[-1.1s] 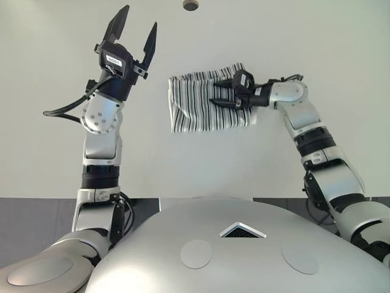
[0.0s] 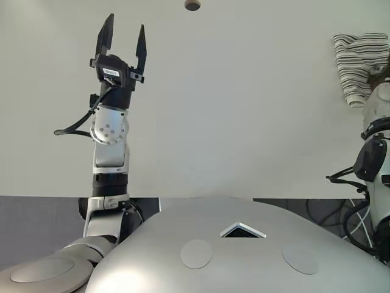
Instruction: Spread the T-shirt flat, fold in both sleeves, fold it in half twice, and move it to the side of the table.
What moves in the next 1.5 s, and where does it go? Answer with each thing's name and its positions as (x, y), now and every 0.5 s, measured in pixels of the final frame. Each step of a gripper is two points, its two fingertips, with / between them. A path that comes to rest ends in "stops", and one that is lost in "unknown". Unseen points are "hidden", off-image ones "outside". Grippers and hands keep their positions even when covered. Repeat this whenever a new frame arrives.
left gripper: (113, 13)/(143, 24) (96, 2)/(135, 4) (129, 21)/(160, 25) (124, 18)/(158, 22)
right gripper: (374, 62)/(387, 54) (295, 10)/(325, 9) (272, 12)/(301, 7) (274, 16)/(303, 12)

